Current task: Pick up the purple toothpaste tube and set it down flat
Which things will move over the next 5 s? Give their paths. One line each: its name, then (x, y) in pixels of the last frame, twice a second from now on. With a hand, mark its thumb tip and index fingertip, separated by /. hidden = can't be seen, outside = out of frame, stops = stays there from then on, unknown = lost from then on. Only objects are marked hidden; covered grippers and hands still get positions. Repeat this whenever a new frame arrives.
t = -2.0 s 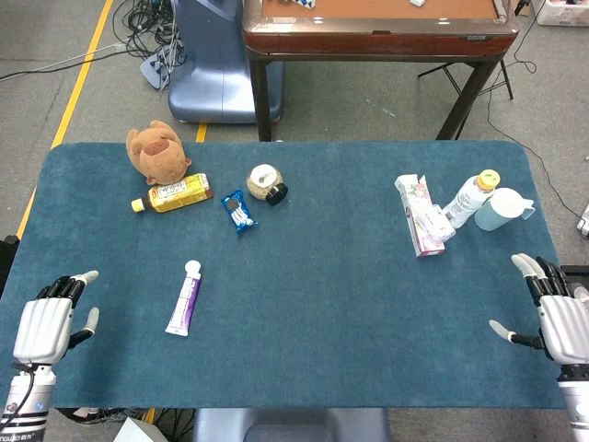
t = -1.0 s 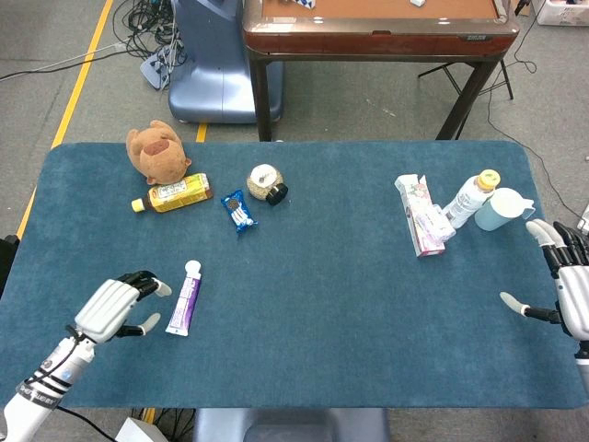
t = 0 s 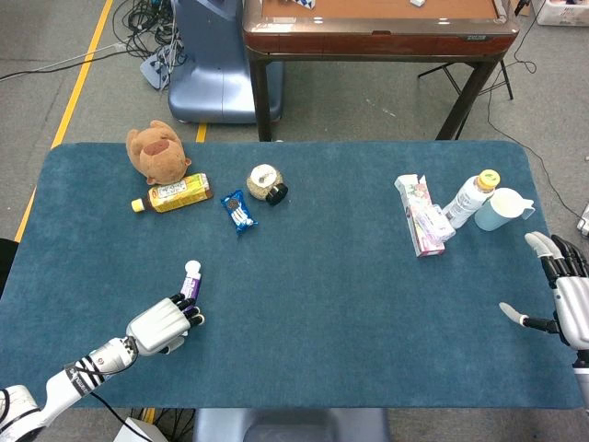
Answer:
purple toothpaste tube: (185, 299) (185, 299) (175, 295) (170, 292) (168, 291) (170, 293) (171, 296) (172, 298) (172, 298) (174, 296) (184, 292)
left robot hand: (183, 339)/(202, 320) (181, 333)/(200, 320) (164, 325)/(181, 315) (142, 315)/(159, 295) (150, 304)/(152, 277) (174, 303)/(167, 274) (185, 312)/(186, 282) (172, 317)/(185, 283) (170, 311)/(177, 282) (171, 307)/(175, 284) (178, 301)/(181, 283)
right robot hand: (501, 304)/(526, 236) (503, 306)/(529, 238) (501, 306)/(528, 238) (501, 305)/(528, 237) (505, 307)/(533, 239) (510, 308)/(539, 241) (511, 309)/(541, 242) (512, 310)/(542, 243) (515, 311)/(547, 244) (513, 311)/(544, 243) (493, 312)/(514, 243)

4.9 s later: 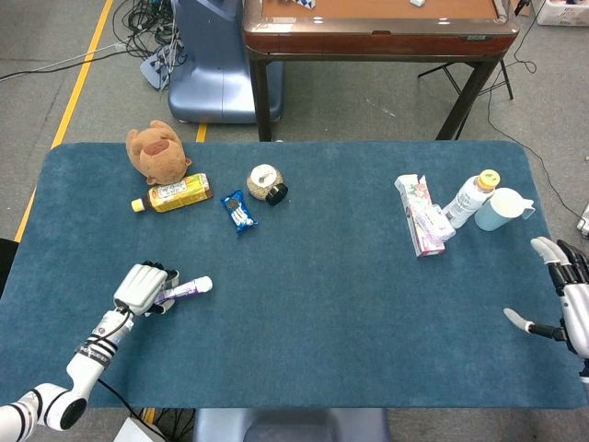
purple toothpaste tube: (179, 292) (208, 292) (241, 291) (252, 291) (258, 290) (257, 287) (251, 283) (247, 280) (246, 286) (259, 290) (262, 288)
left robot hand: (172, 301)/(175, 283) (203, 300)/(207, 282) (236, 300)/(239, 281) (247, 299)/(250, 280) (253, 298)/(256, 279) (252, 296)/(254, 277) (245, 293)/(247, 274) (240, 289)/(242, 271) (238, 296)/(239, 277) (250, 300)/(252, 281) (255, 297)/(257, 279)
right robot hand: (505, 310)/(532, 241) (444, 319)/(440, 249) (372, 334)/(349, 274) (330, 340)/(305, 281) (313, 338)/(287, 281) (309, 331)/(283, 278) (316, 324)/(294, 270) (308, 327)/(287, 274) (304, 322)/(286, 259) (280, 321)/(265, 246) (265, 318)/(252, 242)

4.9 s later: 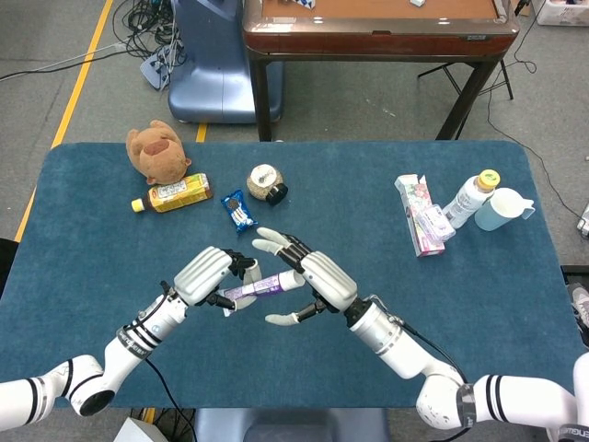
purple toothpaste tube: (262, 288) (262, 286) (258, 283) (257, 283) (255, 283) (251, 281) (240, 285) (228, 291) (223, 292) stops
left robot hand: (255, 297)/(257, 279) (257, 295)/(258, 277) (252, 292)/(254, 274) (251, 291)/(252, 274) (249, 289)/(251, 273) (246, 288)/(246, 272) (235, 291)/(236, 277) (223, 295)/(227, 282) (214, 293)/(225, 277) (174, 283)/(190, 257) (121, 291)/(130, 259)
right robot hand: (267, 318)/(254, 242) (256, 318)/(245, 240) (252, 316)/(243, 238) (250, 318)/(240, 238) (249, 325)/(238, 242) (258, 322)/(247, 238) (282, 307)/(274, 222) (313, 290)/(309, 208) (342, 280)/(341, 202) (375, 278)/(373, 206) (433, 292)/(441, 224)

